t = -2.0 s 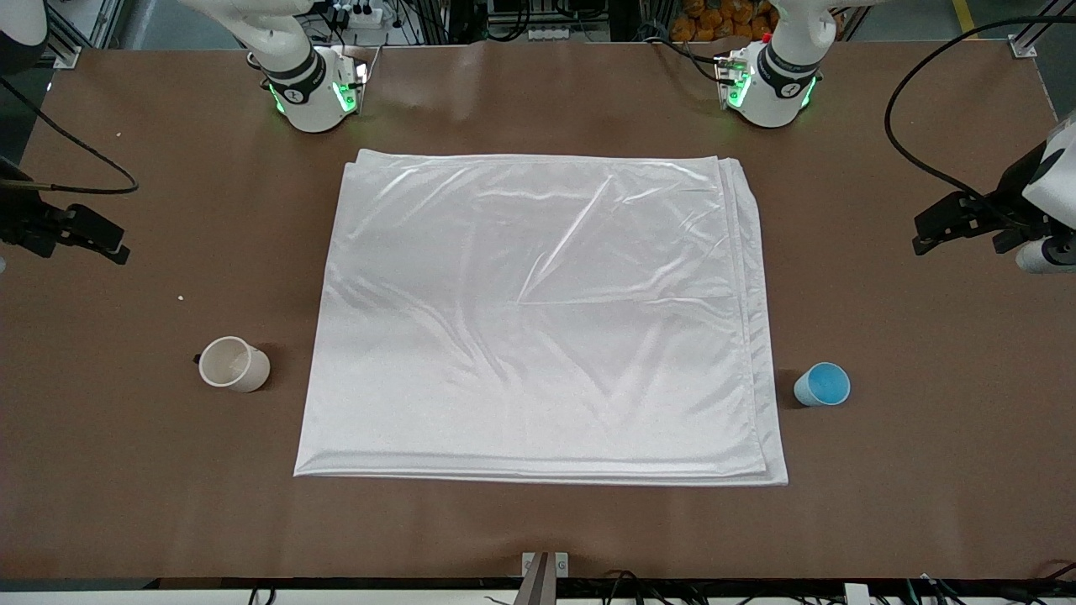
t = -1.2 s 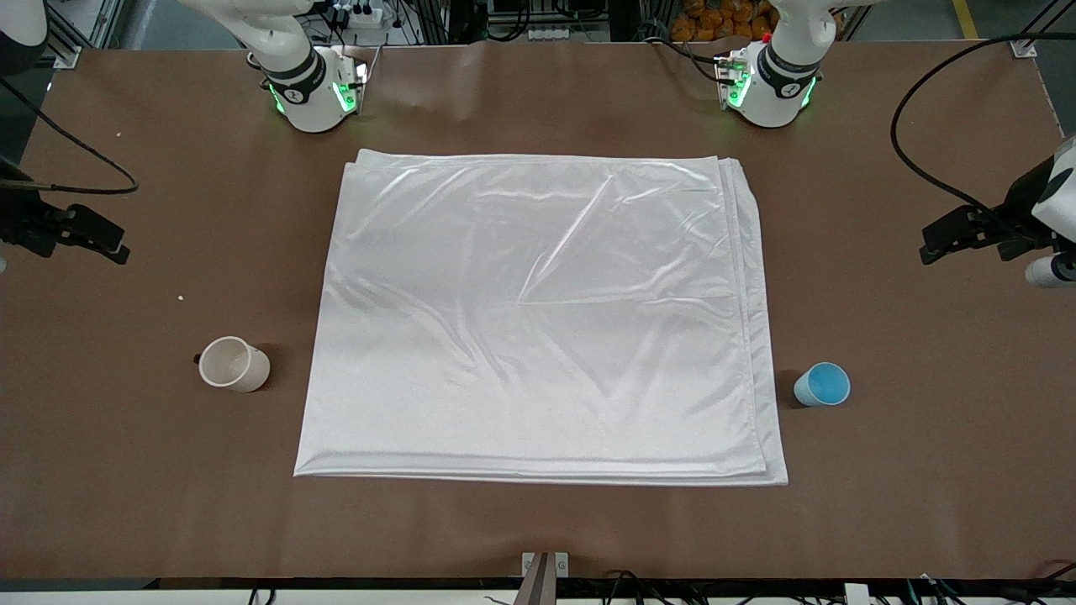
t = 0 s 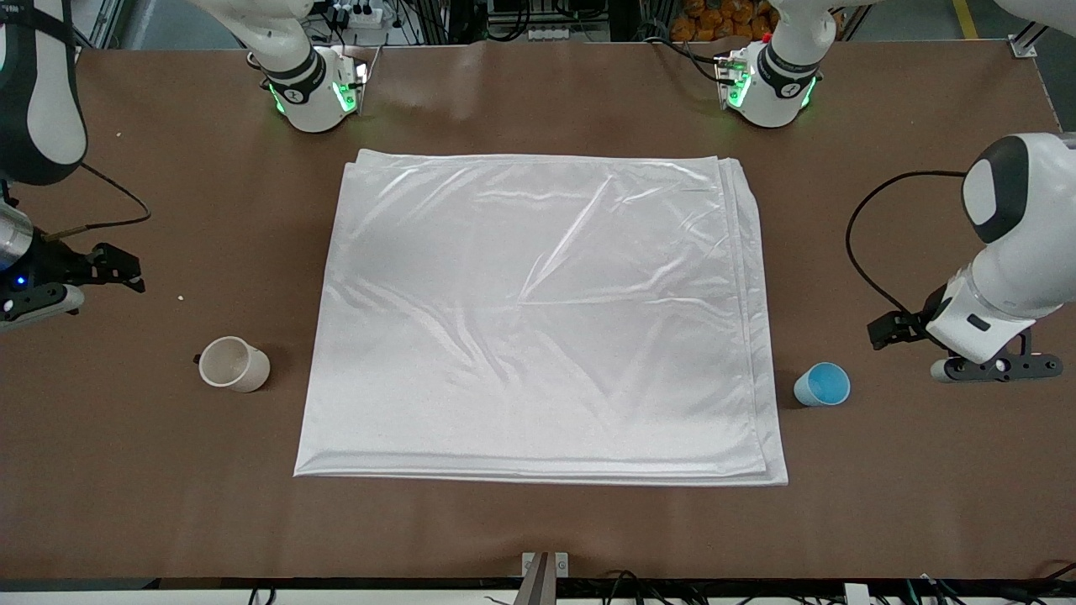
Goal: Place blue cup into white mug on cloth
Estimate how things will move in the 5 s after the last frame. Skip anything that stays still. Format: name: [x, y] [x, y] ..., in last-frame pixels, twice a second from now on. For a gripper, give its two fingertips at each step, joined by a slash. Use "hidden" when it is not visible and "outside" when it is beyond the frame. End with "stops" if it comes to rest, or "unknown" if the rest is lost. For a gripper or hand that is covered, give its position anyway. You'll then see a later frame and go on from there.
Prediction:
white mug: [234, 365] [234, 365] [234, 365] [234, 365] [234, 365] [234, 365] [234, 365] [237, 366] [264, 373] [350, 360] [422, 339]
robot's left gripper: [877, 345]/[937, 342] [851, 372]/[905, 370] [830, 383]/[880, 380] [831, 381]/[878, 378] [824, 382]/[864, 379] [826, 382]/[851, 381] [836, 385]/[839, 385] [838, 389]/[840, 389] stops
robot's right gripper: [79, 307]/[140, 287] [83, 338]/[135, 307] [113, 355]/[154, 319] [160, 371]/[189, 328] [175, 379]/[193, 334] [186, 382]/[199, 339] [195, 373]/[202, 347] [199, 367]/[202, 358] [226, 379]/[228, 369] [313, 371]/[314, 361] [386, 348]/[387, 338]

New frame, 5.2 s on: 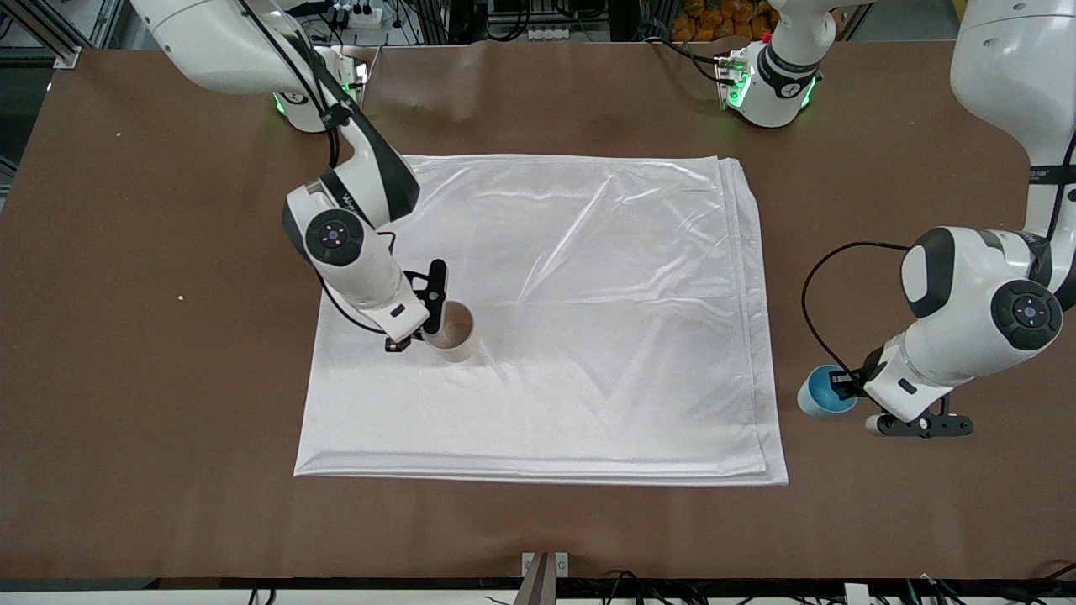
white mug: [451, 331] [479, 319] [488, 314] [497, 309] stops
blue cup: [827, 392] [810, 382] [787, 372] [764, 363] [715, 343] [631, 308] [567, 288] [529, 289] [505, 292] [503, 299] [503, 304]
robot's left gripper: [842, 395]/[844, 395] [827, 386]/[829, 386] [796, 375]/[798, 375] [787, 372]/[790, 372] [739, 350]/[741, 350] [648, 310]/[650, 311] [586, 292]/[589, 292] [543, 281]/[545, 282] [524, 295]/[526, 295] [519, 295]/[521, 295] [517, 299]/[519, 300]
robot's right gripper: [411, 335]/[412, 326] [440, 324]/[441, 315] [462, 312]/[463, 304] [463, 322]/[465, 297] [415, 346]/[425, 300] [310, 317]/[335, 267] [190, 275]/[236, 226] [114, 256]/[175, 216] [113, 225]/[184, 209] [109, 228]/[180, 223] [111, 228]/[179, 229]

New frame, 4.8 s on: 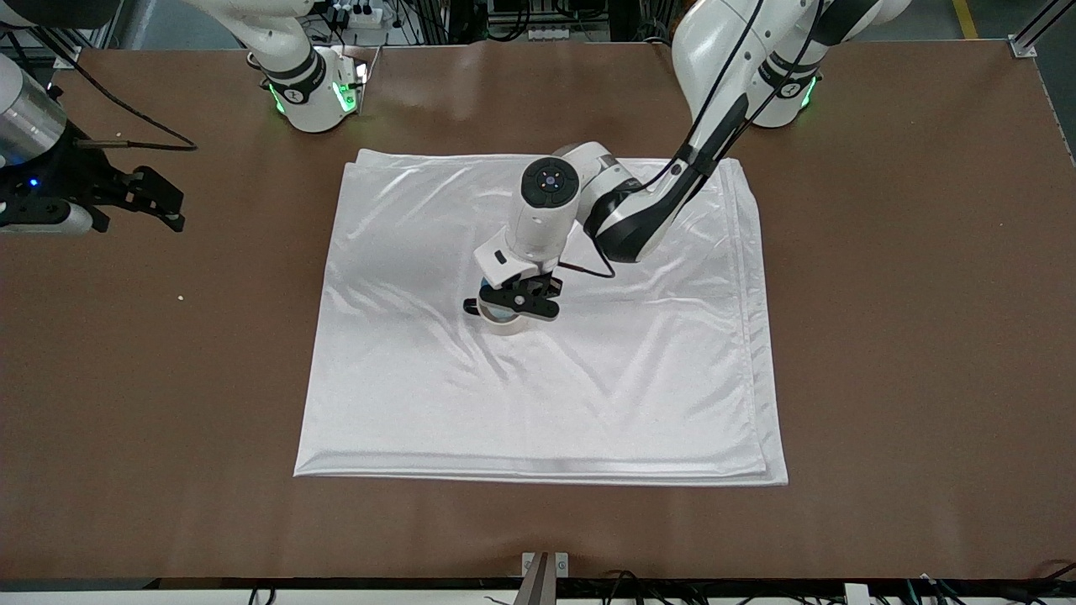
robot's left gripper: [517, 298]/[519, 298] [506, 299]/[528, 304] [500, 296]/[549, 307] [581, 311]/[641, 313] [664, 313]/[729, 308] [789, 325]/[860, 326] [846, 301]/[920, 300] [861, 293]/[935, 291] [888, 251]/[965, 247] [931, 246]/[1006, 241] [909, 241]/[984, 238]
robot's right gripper: [110, 226]/[179, 226] [113, 230]/[180, 232] [106, 230]/[173, 232] [98, 230]/[165, 234] [81, 235]/[145, 242] [75, 247]/[139, 255] [73, 249]/[137, 257] stops

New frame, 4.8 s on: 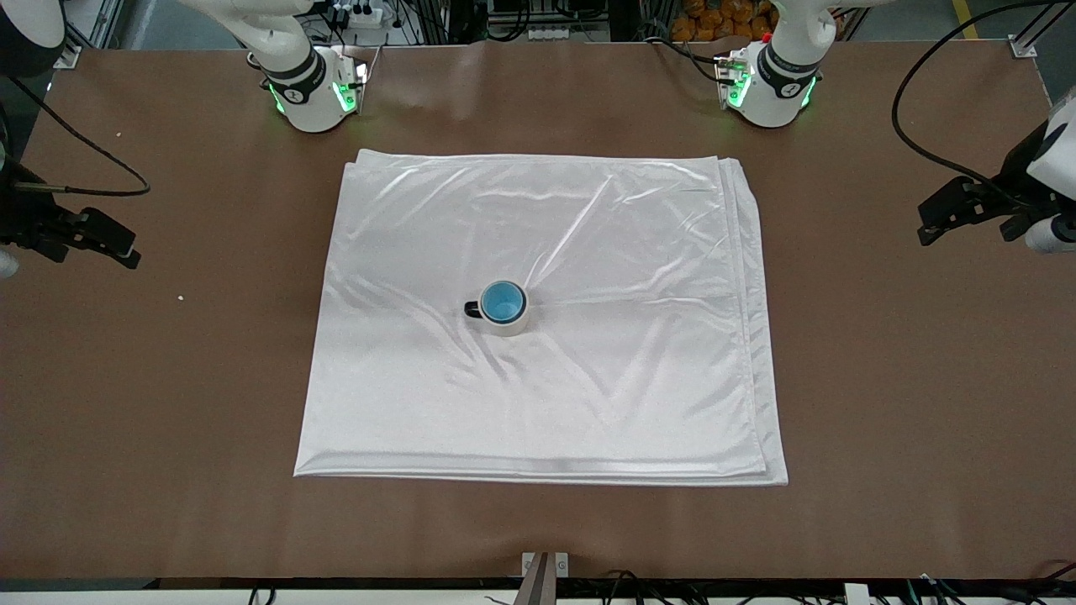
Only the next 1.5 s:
robot's left gripper: [923, 241]/[999, 236] [907, 242]/[981, 239] [899, 245]/[972, 241] [897, 245]/[969, 242]

